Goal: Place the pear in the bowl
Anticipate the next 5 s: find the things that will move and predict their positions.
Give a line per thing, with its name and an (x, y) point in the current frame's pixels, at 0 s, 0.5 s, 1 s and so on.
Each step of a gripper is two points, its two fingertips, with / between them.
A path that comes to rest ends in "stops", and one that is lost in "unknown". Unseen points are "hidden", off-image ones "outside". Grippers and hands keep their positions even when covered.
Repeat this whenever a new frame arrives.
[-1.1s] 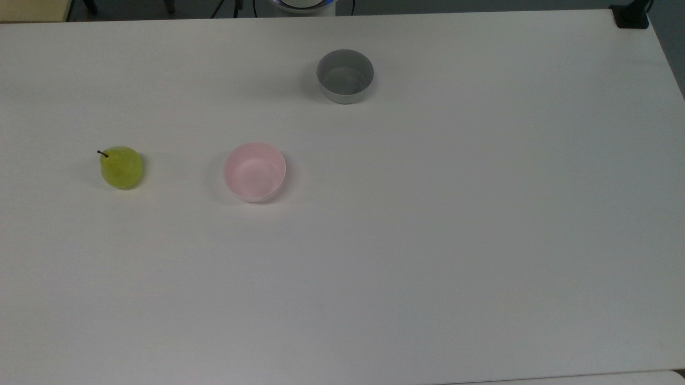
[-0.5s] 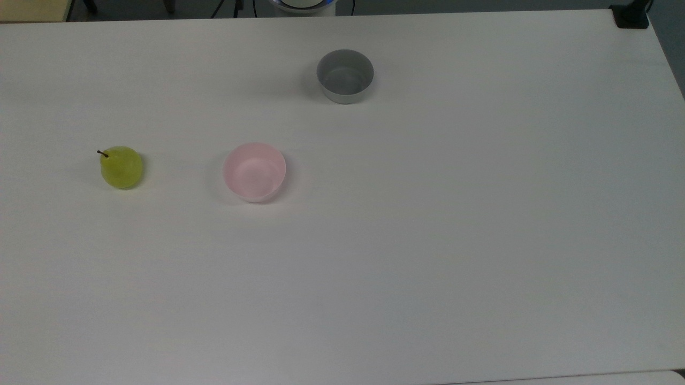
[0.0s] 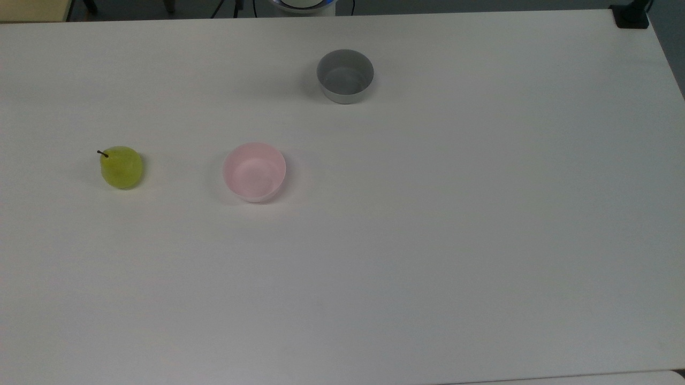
green pear: (122, 168) (122, 168) (122, 168) (122, 168) (122, 168) (122, 168) (122, 168) (122, 167) (120, 153) (129, 104) (171, 60)
gripper: (175, 6)/(238, 5) (162, 8)/outside (110, 16)/(172, 4) (59, 46)/(119, 34) (66, 99)/(122, 93) (79, 138)/(131, 134) (92, 162)/(141, 159) (102, 169)/(136, 167) (102, 158)/(137, 155) (107, 105)/(145, 100) (148, 59)/(189, 53)

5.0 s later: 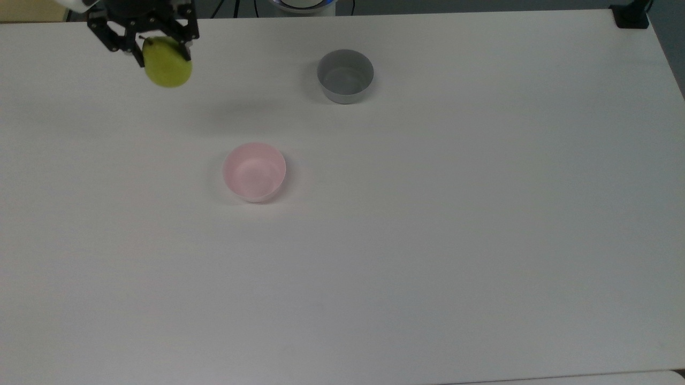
green pear: (167, 62) (207, 41) (231, 73) (241, 129) (250, 162) (254, 170) stops
gripper: (145, 64)/(185, 58) (186, 29)/(227, 23) (212, 75)/(252, 71) (221, 136)/(258, 133) (235, 163)/(268, 159) (237, 170)/(270, 166) (229, 169)/(274, 164) (220, 145)/(271, 139) (199, 63)/(254, 57) outside (192, 23)/(252, 21)

